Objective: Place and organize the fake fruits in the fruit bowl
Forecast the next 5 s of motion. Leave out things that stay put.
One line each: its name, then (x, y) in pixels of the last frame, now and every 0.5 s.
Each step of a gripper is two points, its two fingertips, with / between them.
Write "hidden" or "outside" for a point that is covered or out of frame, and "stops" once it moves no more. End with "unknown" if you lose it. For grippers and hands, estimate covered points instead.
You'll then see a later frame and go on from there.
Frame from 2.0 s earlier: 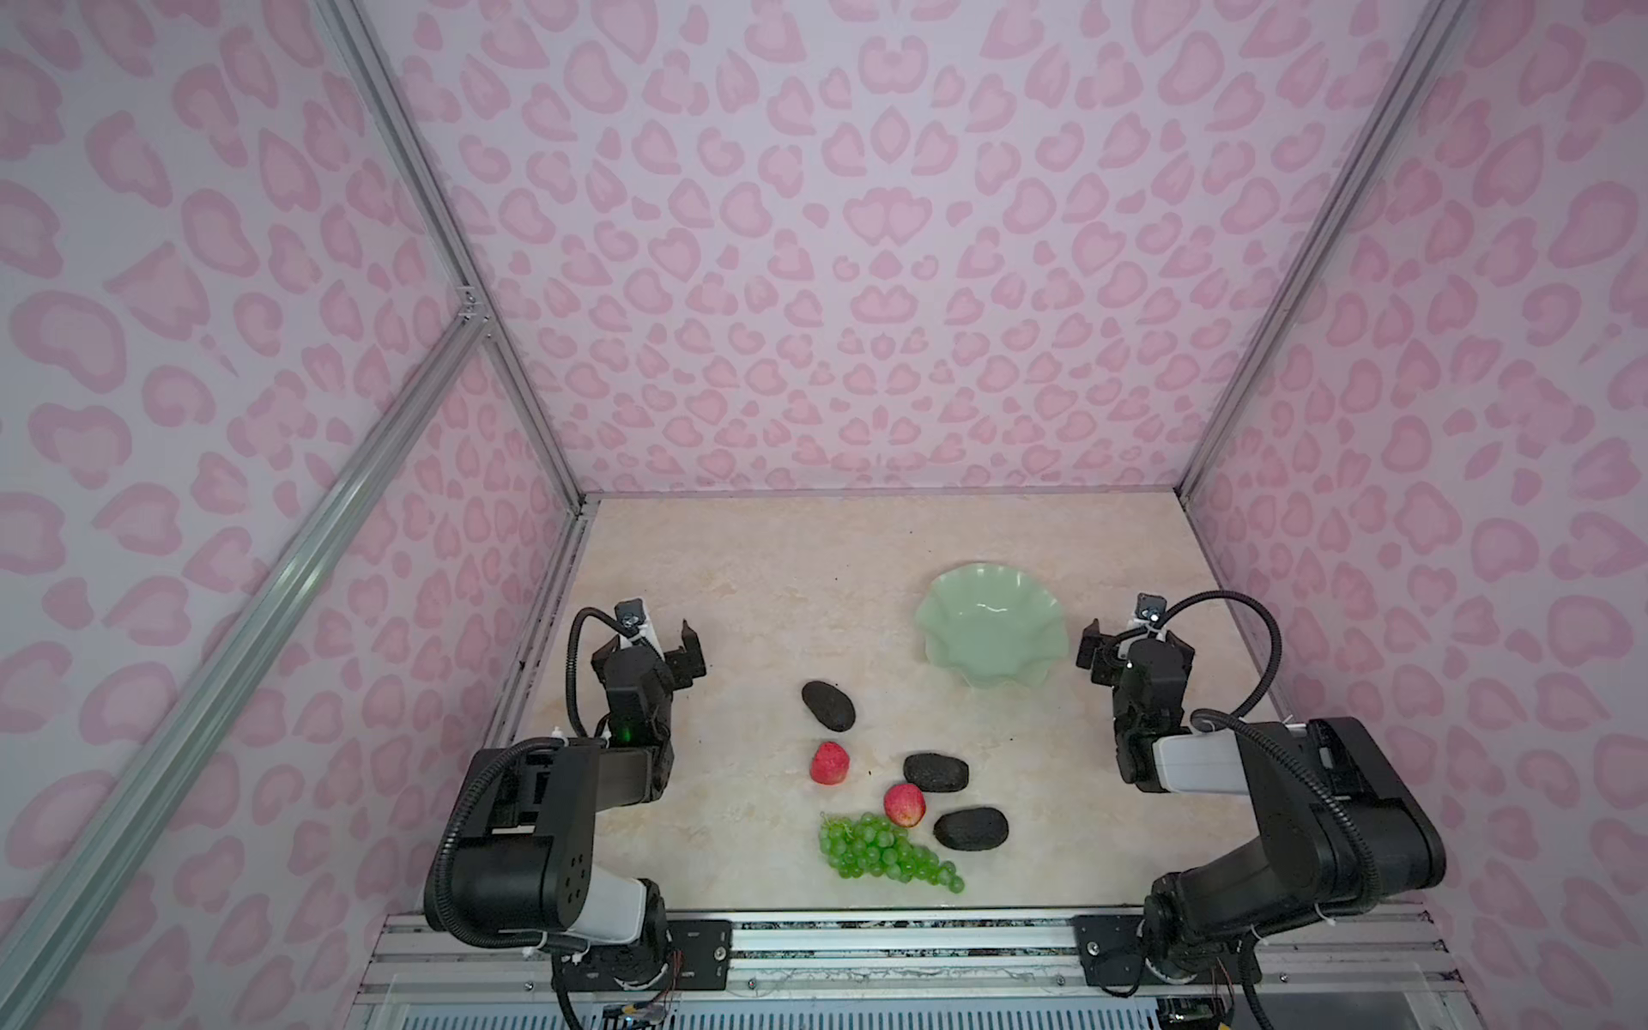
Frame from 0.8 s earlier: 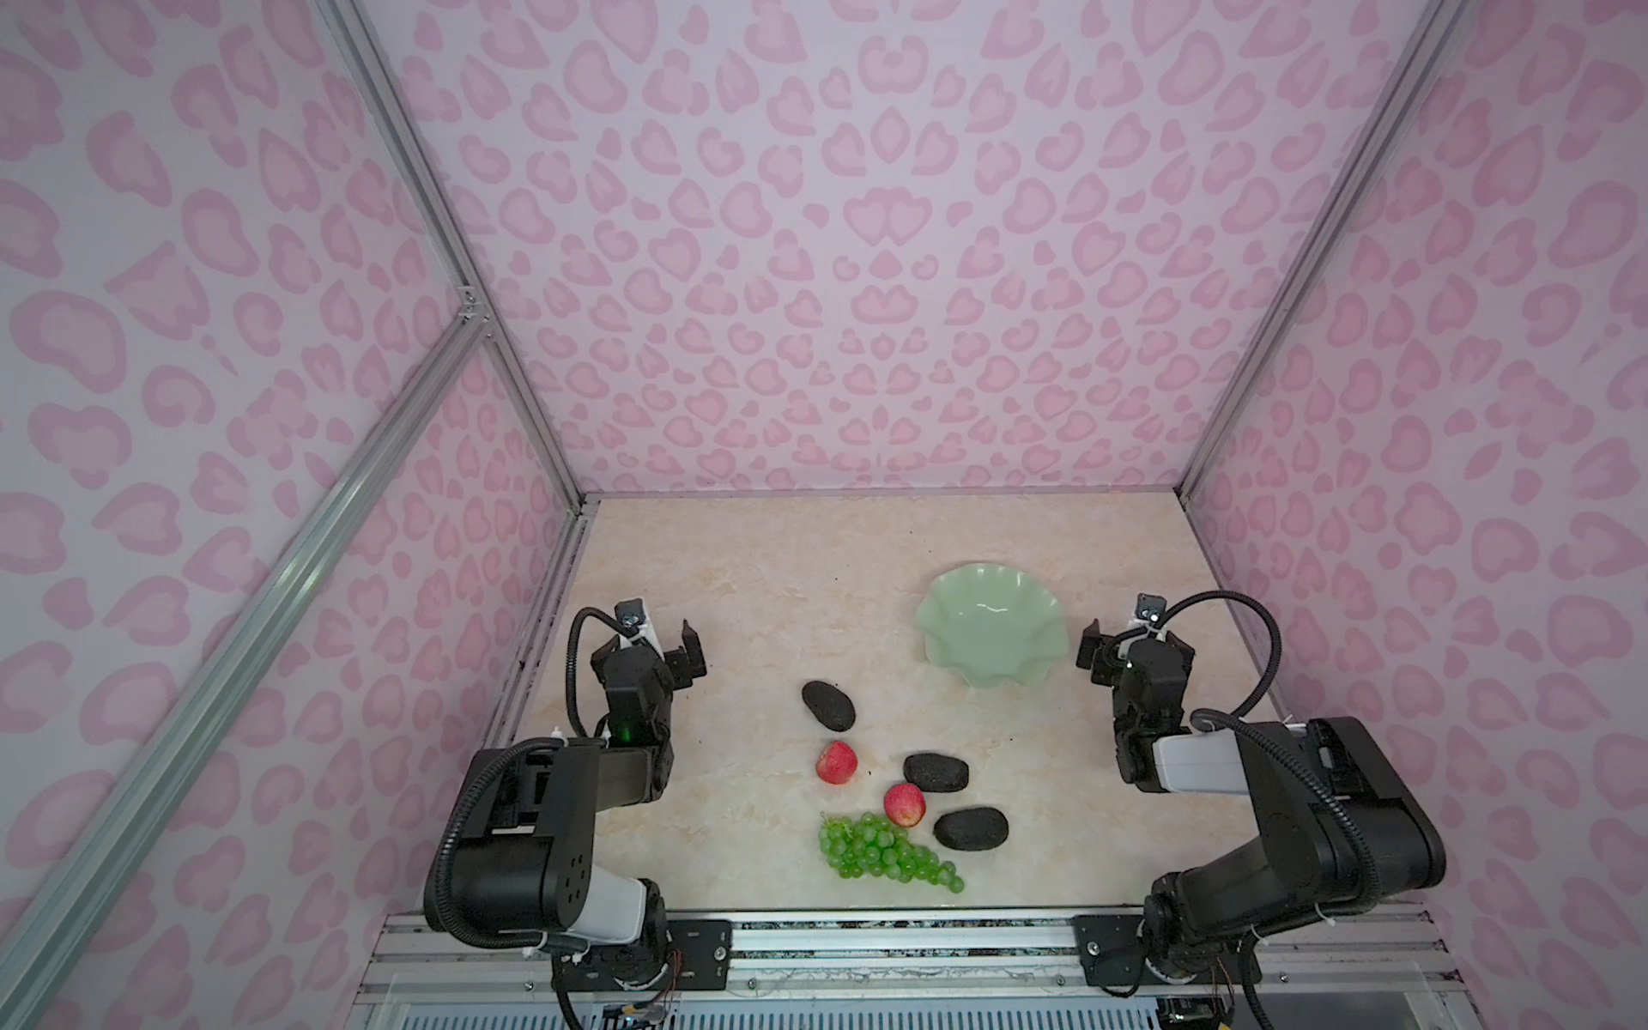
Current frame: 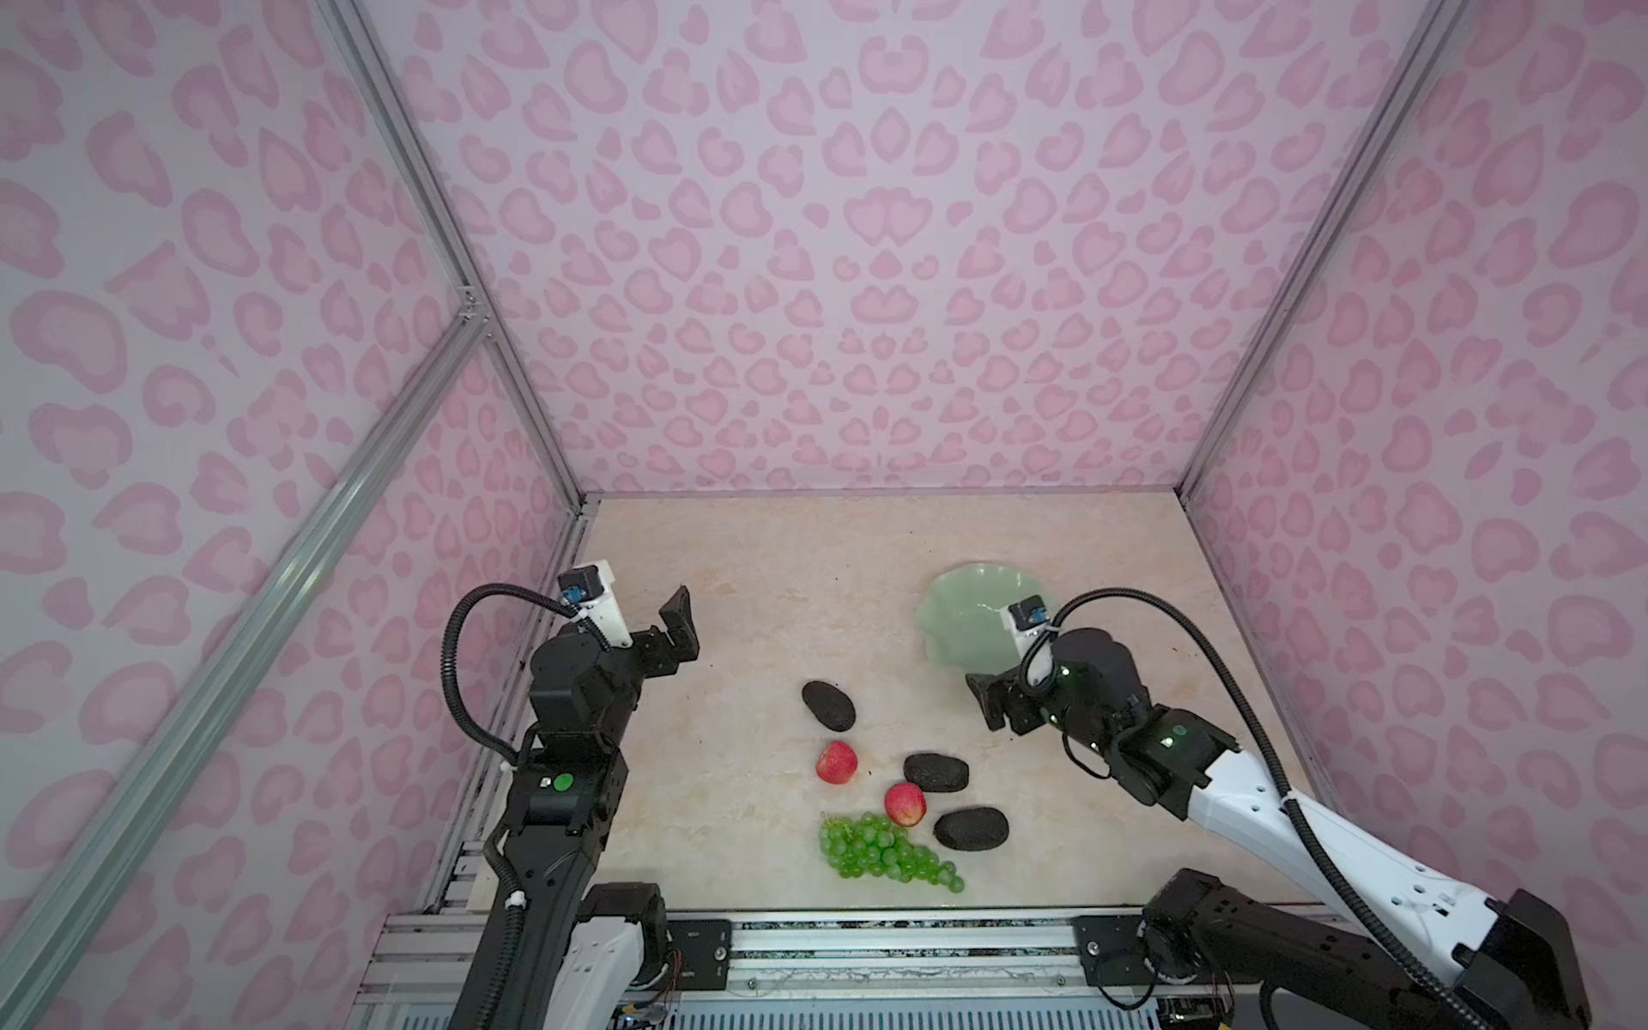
dark avocado: (935, 772) (935, 772) (939, 771) (964, 694) (980, 617) stops
dark avocado: (827, 703) (827, 703) (827, 703) (827, 703) (827, 703) (827, 703) (827, 703) (835, 701) (857, 684) (908, 631) (946, 616)
robot's left gripper: (614, 603)/(685, 591) (641, 609)/(708, 598) (644, 611)/(710, 600) (654, 617)/(717, 607) (708, 651)/(767, 646) (738, 683)/(795, 677) (771, 704)/(828, 697) (797, 702)/(848, 694) (832, 687)/(856, 683) (905, 618)/(931, 617) (931, 601)/(957, 601)
robot's right gripper: (969, 677)/(1025, 651) (930, 787)/(972, 745) (928, 783)/(960, 753) (931, 708)/(955, 692) (972, 612)/(999, 608) (951, 625)/(980, 620) (958, 593)/(1014, 589) (998, 609)/(1063, 608) (1024, 614)/(1090, 617) (1041, 626)/(1108, 632) (1064, 637)/(1131, 647)

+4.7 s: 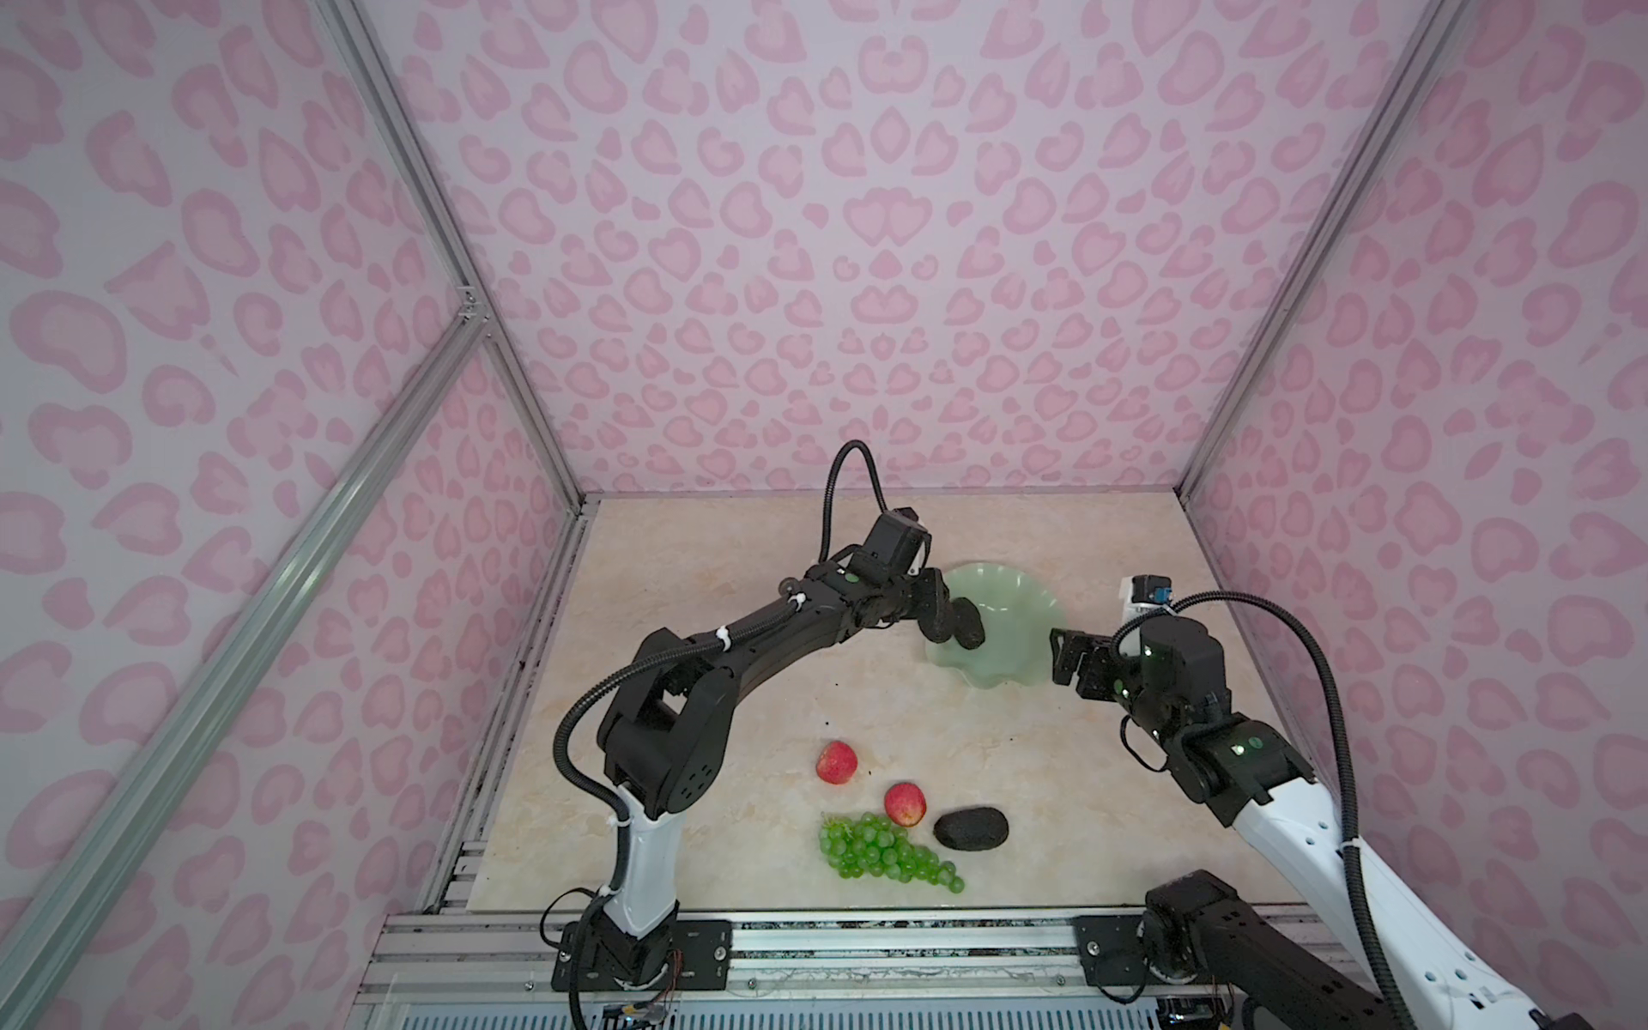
dark avocado: (932, 608) (955, 622) (973, 633) stops
dark avocado: (971, 827) (971, 827) (971, 827) (971, 827) (971, 827) (971, 825) (968, 816) (993, 763) (1014, 700) (1028, 642) (1015, 641)
robot's left gripper: (923, 595)/(950, 595) (929, 598)/(961, 599) (926, 596)/(962, 597) (846, 582)/(905, 593) (702, 595)/(776, 592) (687, 617)/(760, 612) (678, 623)/(752, 618) (677, 626)/(751, 622) (703, 629)/(774, 635) (735, 632)/(800, 651) (760, 642)/(819, 668)
robot's right gripper: (1054, 633)/(1120, 642) (1066, 637)/(1133, 648) (1061, 642)/(1126, 652) (984, 751)/(1046, 755) (982, 818)/(1044, 846) (956, 813)/(1003, 857) (949, 808)/(978, 844) (988, 754)/(1010, 770) (1045, 655)/(1073, 663) (1022, 640)/(1047, 645) (1002, 629)/(1035, 636)

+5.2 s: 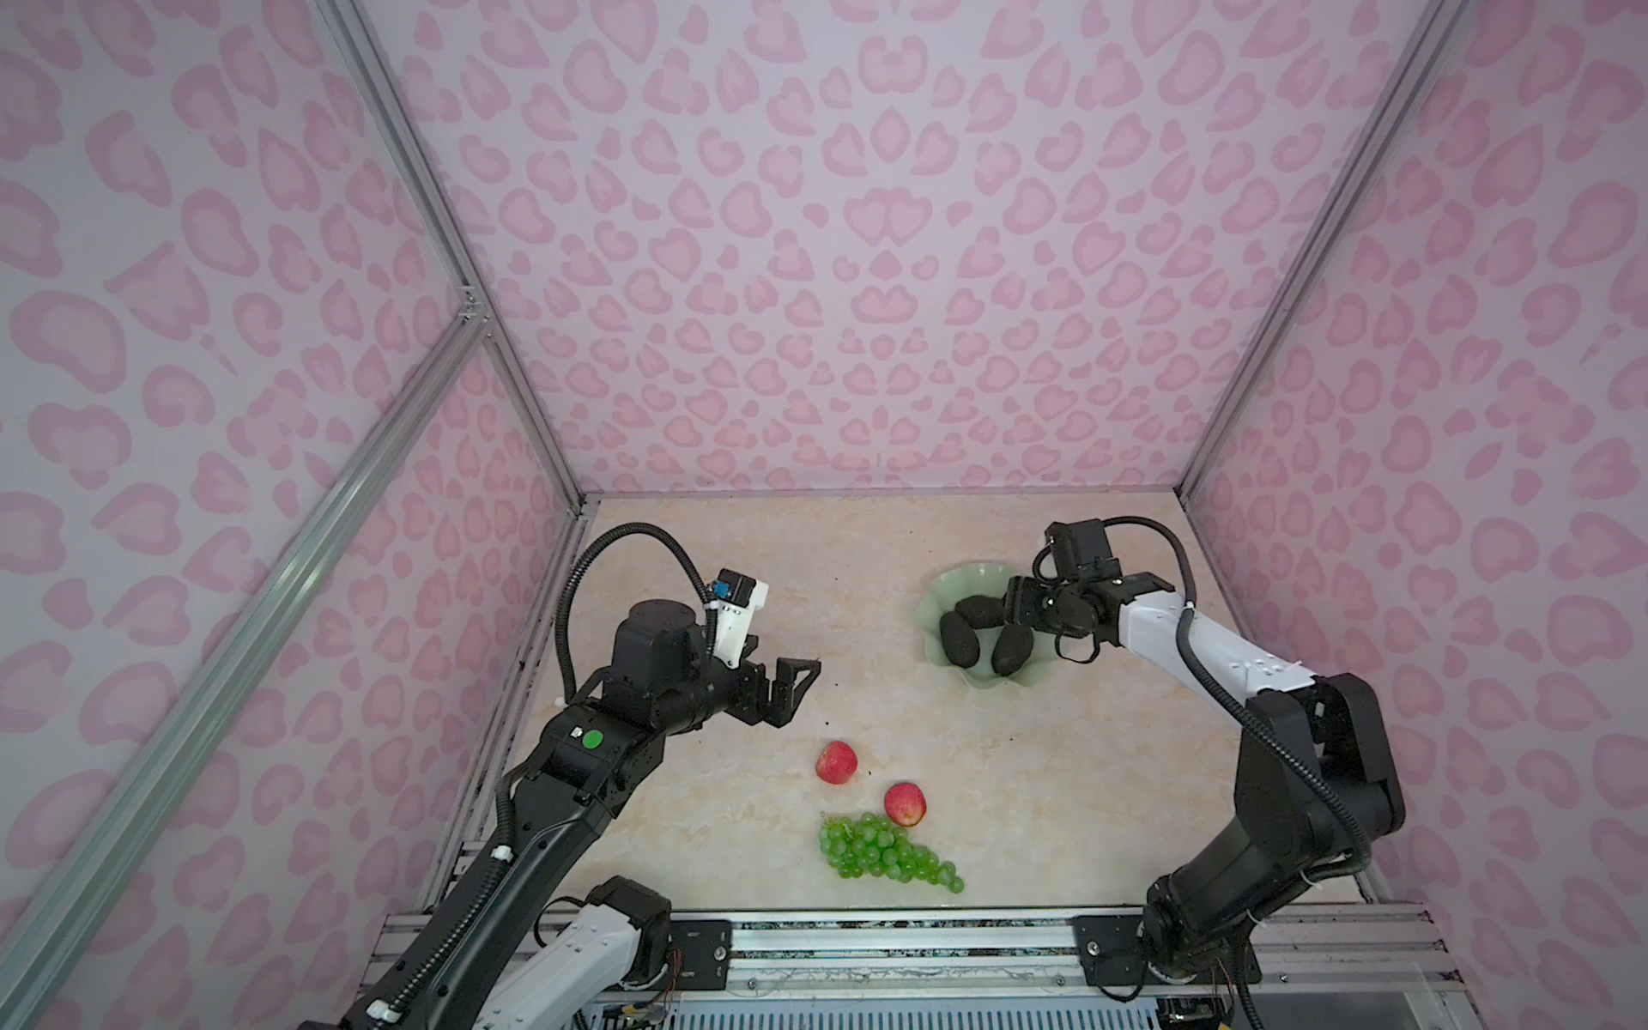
red-yellow apple: (904, 803) (904, 803) hidden hidden hidden hidden hidden (991, 662) (991, 662) (991, 662) hidden
red apple: (834, 762) (834, 762) (834, 762) (834, 762) (834, 762) (834, 762) (834, 762) (834, 762) (834, 762) (837, 762) (911, 682)
robot's right gripper: (1001, 605)/(1041, 613) (926, 708)/(970, 702) (872, 808)/(916, 798) (883, 796)/(916, 791) (941, 704)/(966, 704) (1003, 641)/(1026, 644) (970, 633)/(1010, 636) (913, 662)/(954, 659) (819, 741)/(859, 735) (822, 753)/(847, 750) (878, 680)/(897, 681)

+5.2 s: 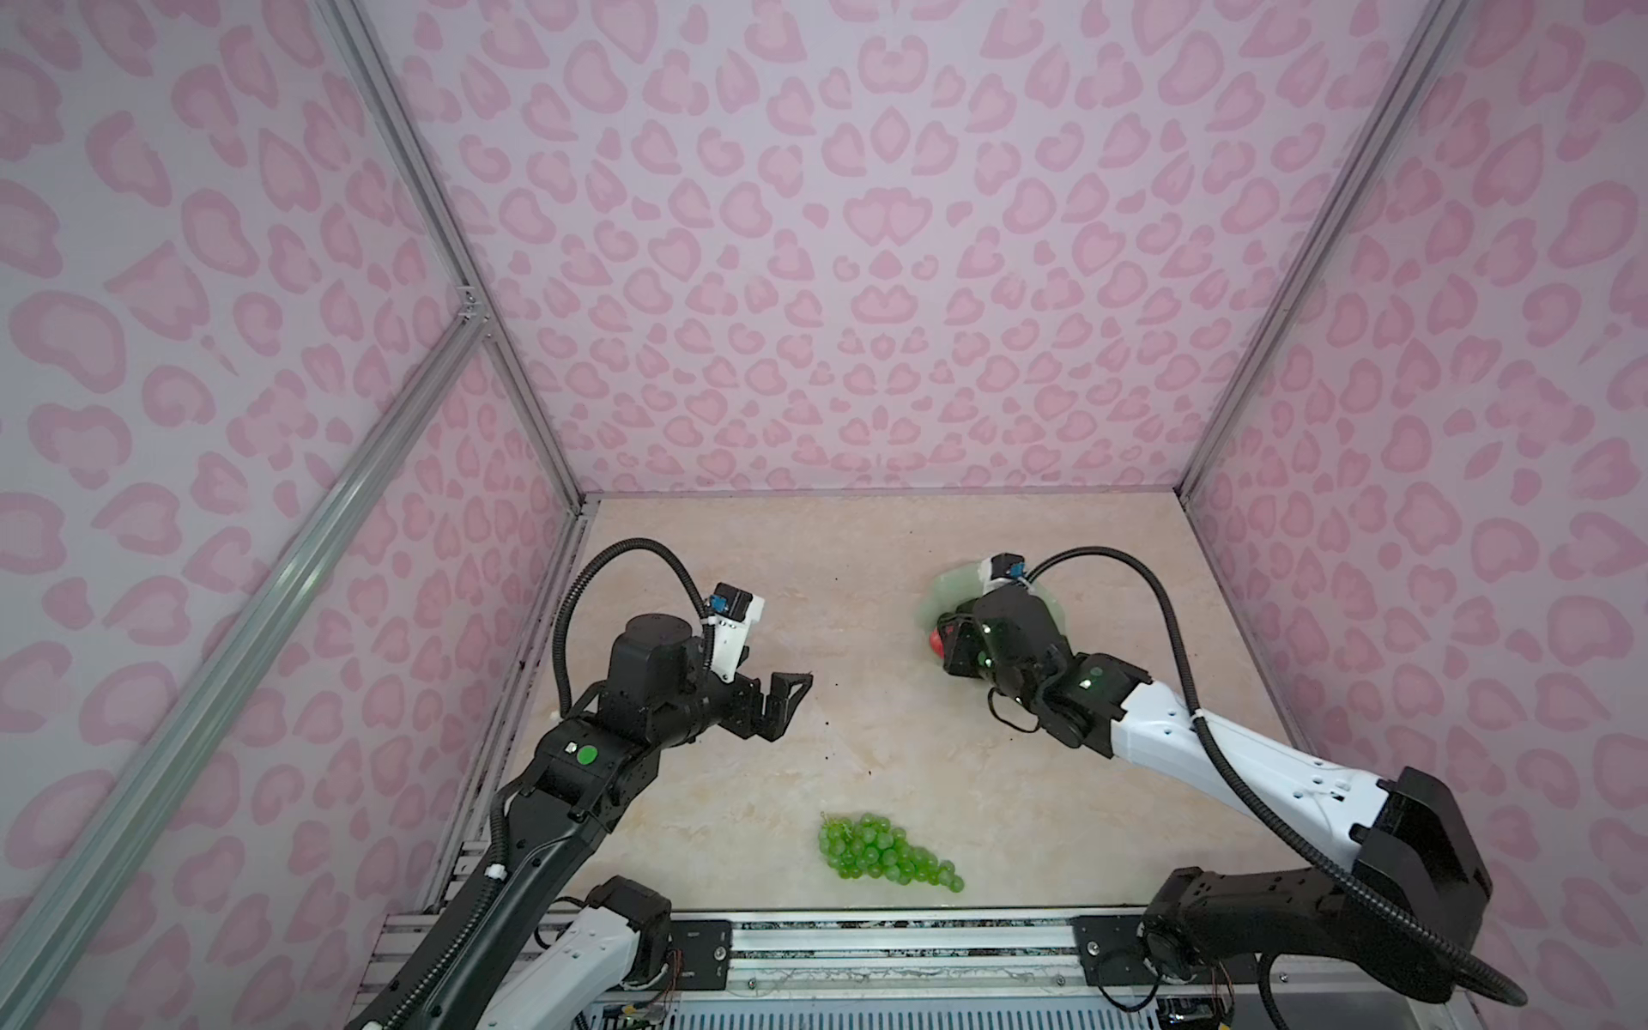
red apple: (948, 641) (1015, 597) (996, 616) (991, 623) (991, 623) (991, 623) (991, 623) hidden (991, 623) stops
green grape bunch: (886, 852) (886, 852) (886, 852) (886, 852) (886, 852) (868, 850) (865, 780) (966, 629) (1021, 621) stops
robot's right gripper: (941, 626)/(961, 629) (1006, 584)/(1025, 590) (981, 589)/(1017, 599) (901, 686)/(941, 669) (850, 855)/(879, 804) (839, 860)/(860, 826) (850, 769)/(864, 754) (972, 597)/(993, 593) (1005, 603)/(1024, 603) (1011, 601)/(1031, 604) (998, 587)/(1041, 592)

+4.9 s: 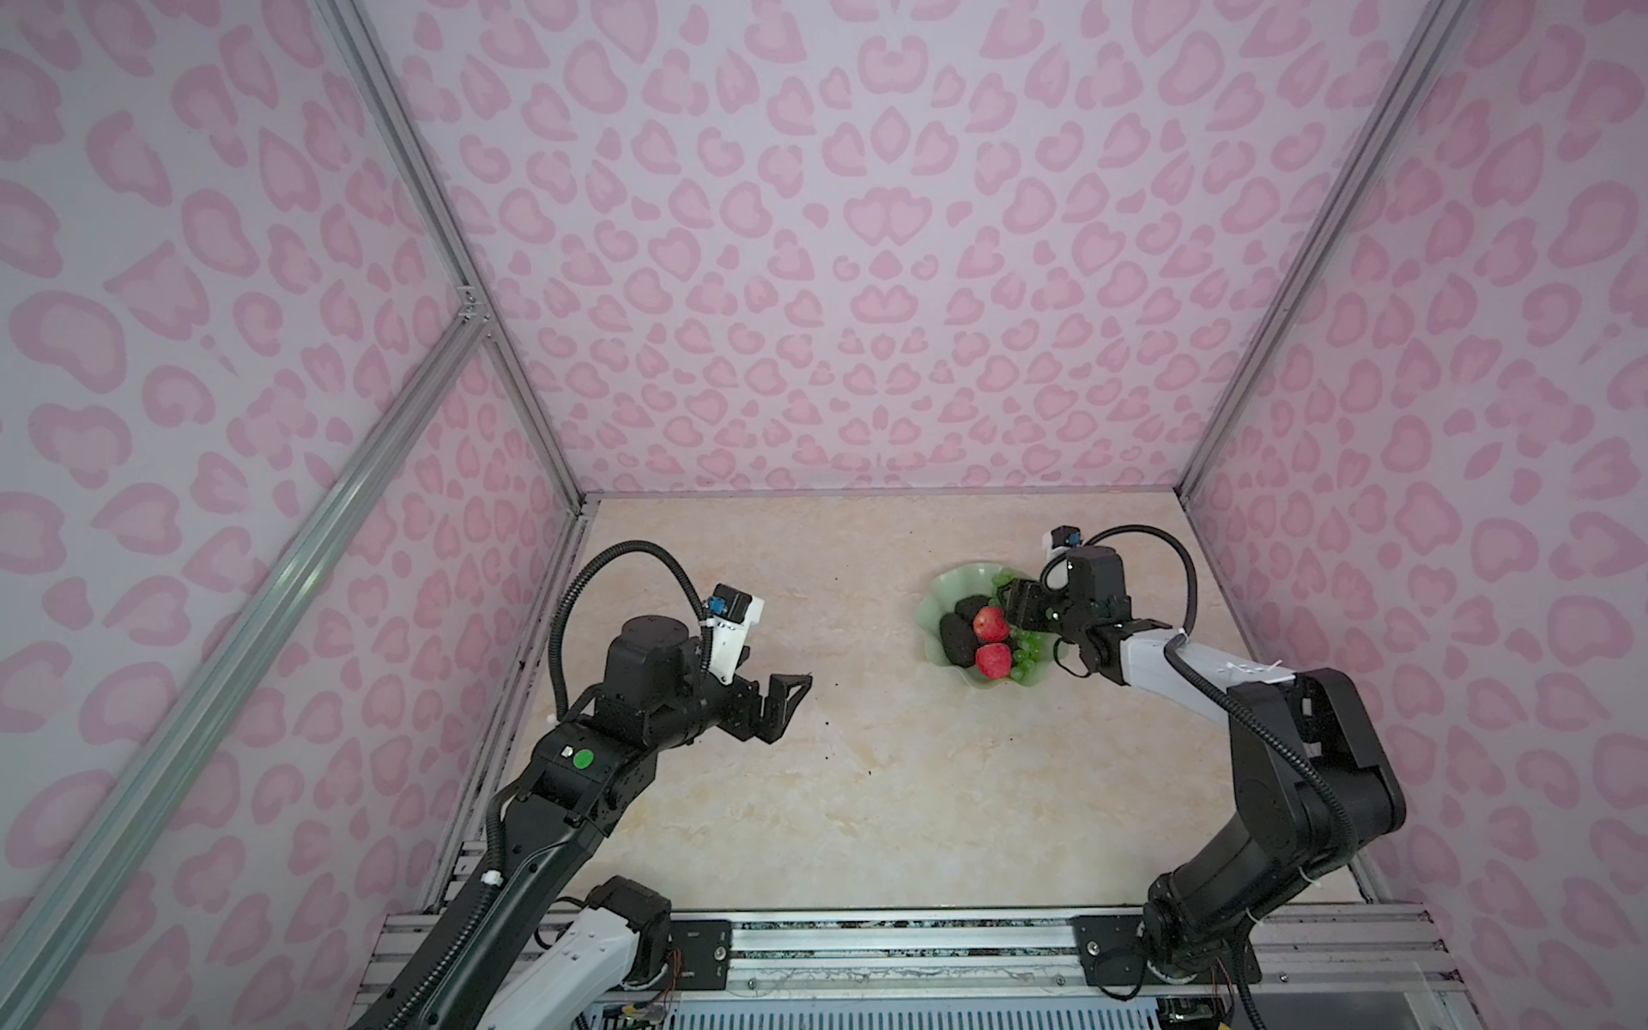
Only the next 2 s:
robot's left gripper: (750, 652)/(809, 681) (748, 651)/(808, 680) (689, 636)/(759, 639) (603, 672)/(670, 654) (617, 638)/(682, 625)
robot's right gripper: (999, 591)/(1037, 596) (1005, 566)/(1059, 567) (1057, 614)/(1123, 618) (1085, 615)/(1153, 623) (1091, 637)/(1159, 644)

